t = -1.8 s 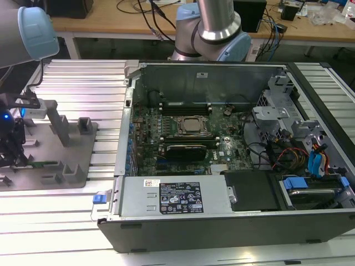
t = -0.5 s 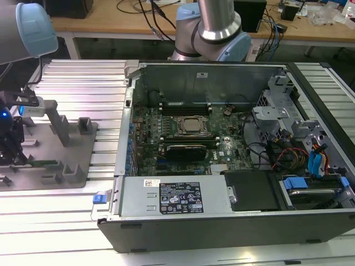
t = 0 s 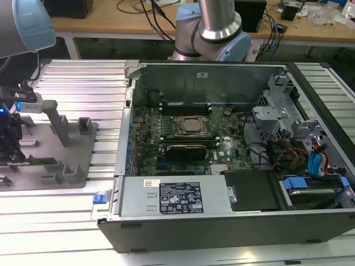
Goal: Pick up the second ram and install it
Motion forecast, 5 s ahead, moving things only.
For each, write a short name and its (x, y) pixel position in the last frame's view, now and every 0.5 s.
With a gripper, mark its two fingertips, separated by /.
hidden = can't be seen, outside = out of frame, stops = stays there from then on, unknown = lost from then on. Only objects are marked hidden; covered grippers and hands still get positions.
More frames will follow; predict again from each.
green RAM stick: (26, 162) (23, 157) (19, 152) (16, 147) (14, 145) (12, 142) (9, 140) (7, 135) (6, 129) (5, 125) (4, 121)
gripper: (18, 165)/(18, 165) (13, 160)/(13, 160) (11, 157)/(11, 157) (8, 153)/(8, 153) (5, 149)/(5, 149) (3, 147)/(3, 147) (1, 144)/(1, 144) outside outside outside outside

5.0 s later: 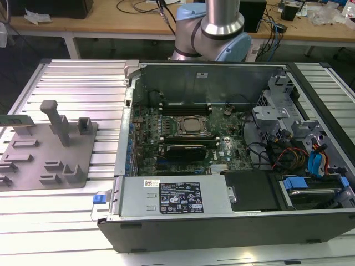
green RAM stick: (4, 121) (3, 109) (2, 98) (2, 88) (2, 87) (2, 87) (3, 87) (4, 87) (9, 88) (17, 88) (37, 88)
gripper: outside outside outside outside outside outside outside outside outside (14, 94)/(14, 94) (28, 95)/(28, 95)

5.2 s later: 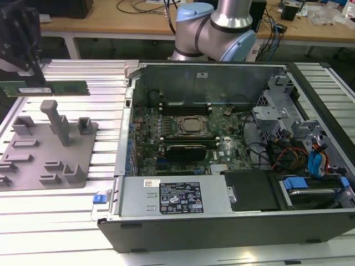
green RAM stick: (45, 89) (58, 89) (76, 89) (89, 89) (108, 90) (127, 91) (146, 92) (165, 94) (171, 94) (179, 94) (189, 96)
gripper: (34, 95)/(34, 95) (52, 96)/(52, 96) (66, 96)/(66, 96) (82, 96)/(82, 96) (99, 97)/(99, 97) (117, 98)/(117, 98) (137, 99)/(137, 99) (154, 101)/(154, 101) (164, 101)/(164, 101) (171, 101)/(171, 101) (180, 103)/(180, 103)

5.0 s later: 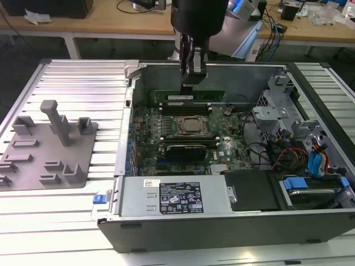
green RAM stick: (189, 96) (191, 96) (194, 98) (199, 100) (198, 109) (198, 114) (197, 117) (197, 117) (197, 117) (197, 119) (196, 122)
gripper: (180, 103)/(180, 103) (182, 103)/(182, 103) (186, 103)/(186, 103) (190, 105)/(190, 105) (191, 111)/(191, 111) (190, 120)/(190, 120) (189, 122)/(189, 122) (189, 123)/(189, 123) (189, 123)/(189, 123) (189, 124)/(189, 124) (188, 128)/(188, 128)

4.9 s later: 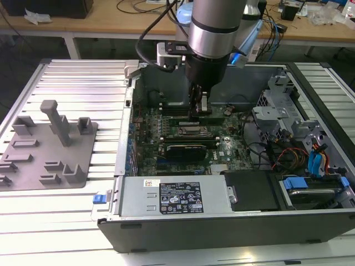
green RAM stick: (196, 122) (196, 124) (196, 125) (195, 127) (195, 127) (194, 128) (193, 129) (193, 130) (193, 131) (192, 133) (191, 134)
gripper: (189, 127)/(189, 127) (188, 129)/(188, 129) (188, 130)/(188, 130) (188, 132)/(188, 132) (188, 133)/(188, 133) (187, 133)/(187, 133) (186, 134)/(186, 134) (185, 134)/(185, 134) (185, 135)/(185, 135) (184, 137)/(184, 137) (183, 139)/(183, 139)

